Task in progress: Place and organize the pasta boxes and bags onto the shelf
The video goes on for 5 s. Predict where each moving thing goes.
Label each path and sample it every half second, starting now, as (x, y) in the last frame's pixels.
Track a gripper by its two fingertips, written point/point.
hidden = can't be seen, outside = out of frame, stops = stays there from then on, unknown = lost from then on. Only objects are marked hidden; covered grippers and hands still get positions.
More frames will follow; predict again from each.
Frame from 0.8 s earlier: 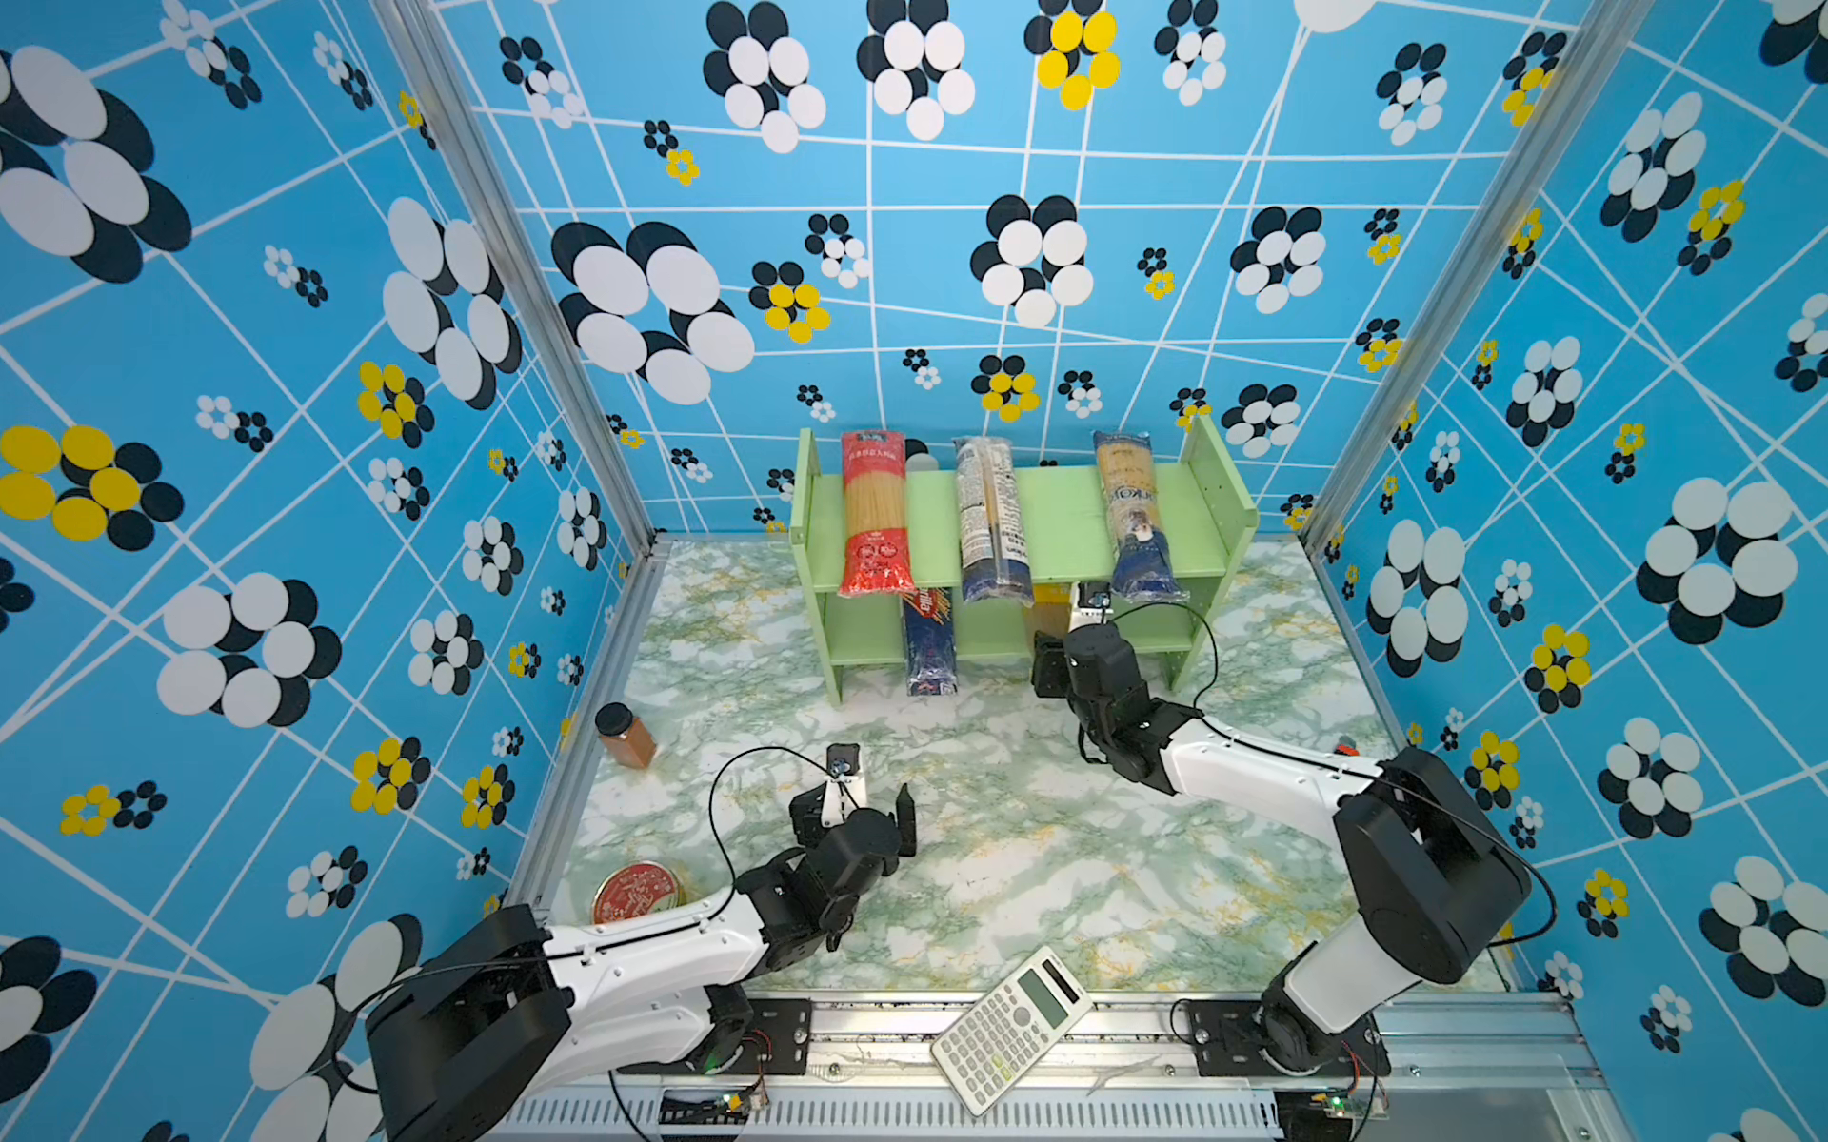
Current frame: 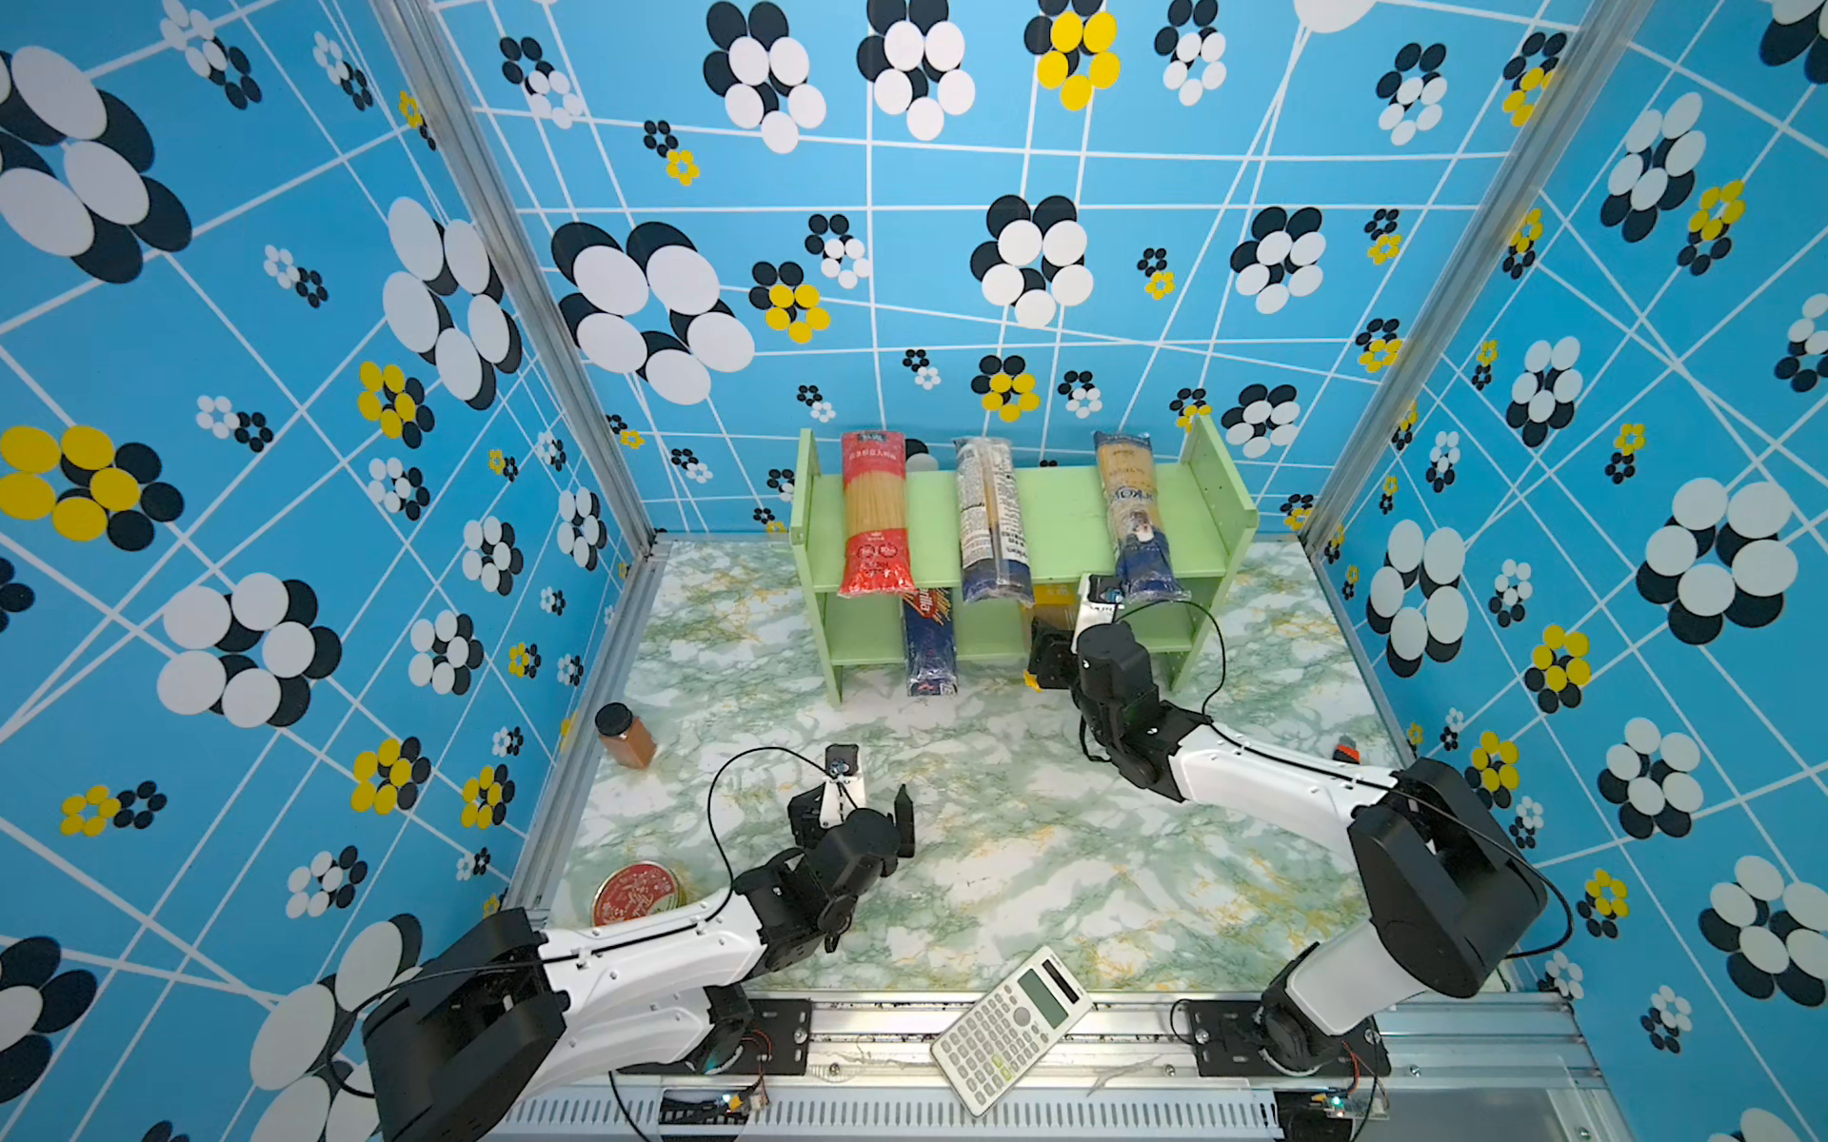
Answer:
robot's left gripper: (830, 787)/(903, 790) (829, 785)/(903, 788) (829, 782)/(903, 786) (826, 772)/(901, 778) (808, 741)/(886, 746) (778, 718)/(857, 721) (727, 702)/(807, 698) stops
robot's right gripper: (1035, 620)/(1081, 622) (1040, 624)/(1087, 626) (1046, 636)/(1092, 634) (1053, 671)/(1100, 660) (1099, 704)/(1145, 691) (1151, 713)/(1198, 708) (1186, 700)/(1235, 701) (1181, 693)/(1228, 693) (1181, 688)/(1228, 688) stops

